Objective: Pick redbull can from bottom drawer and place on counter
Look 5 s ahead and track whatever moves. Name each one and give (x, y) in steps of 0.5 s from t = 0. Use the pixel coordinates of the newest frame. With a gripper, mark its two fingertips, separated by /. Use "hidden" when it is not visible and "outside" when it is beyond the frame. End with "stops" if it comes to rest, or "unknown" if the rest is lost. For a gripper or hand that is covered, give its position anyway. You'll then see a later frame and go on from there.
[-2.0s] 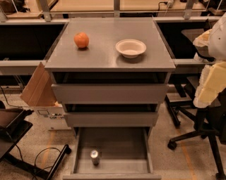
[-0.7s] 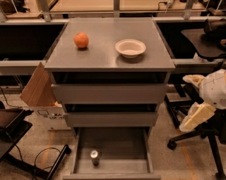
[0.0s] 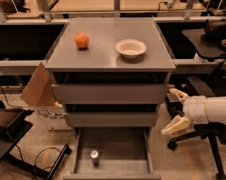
robot gripper: (162, 132)/(170, 90) (158, 135)/(166, 94) (144, 144)/(153, 106) (132, 153)/(141, 117) (124, 160)/(131, 127) (122, 160)/(128, 128) (116, 162)/(119, 132) (111, 165)/(111, 137) (106, 169)/(106, 141) (101, 170)/(101, 142) (98, 170)/(97, 143)

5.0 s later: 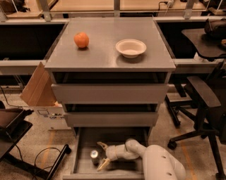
silver Red Bull can: (95, 157) (95, 158) (94, 161) (99, 154) (103, 146) (108, 134) (115, 111) (123, 83) (132, 64) (128, 51) (123, 37)
robot gripper: (98, 170)/(97, 143) (93, 167)/(93, 146) (90, 163)/(89, 153) (94, 154)/(93, 145) (97, 146)/(98, 137) (102, 132)/(103, 124) (108, 109)/(109, 100) (115, 79)/(117, 71) (123, 58)/(125, 51) (118, 44)/(120, 36) (113, 31)/(115, 21)

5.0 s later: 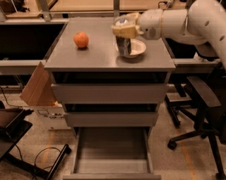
silver Red Bull can: (123, 37) (121, 14) (120, 0) (125, 0) (129, 0) (123, 0) (117, 0) (115, 6) (115, 13) (119, 18) (121, 21)
robot gripper: (113, 31)/(115, 21) (110, 11)/(113, 1) outside outside outside outside outside (110, 0)/(118, 0) (109, 3)/(118, 0) (113, 8)/(123, 5) (115, 11)/(125, 9)

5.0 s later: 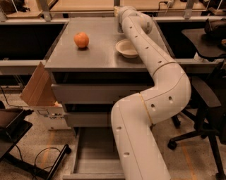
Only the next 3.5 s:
robot gripper: (115, 11)/(125, 9) (115, 13)/(124, 11) (114, 13)/(124, 11) (110, 14)/(129, 11) (102, 16)/(136, 11) (103, 14)/(137, 8) (109, 8)/(137, 0) (116, 9)/(133, 0)

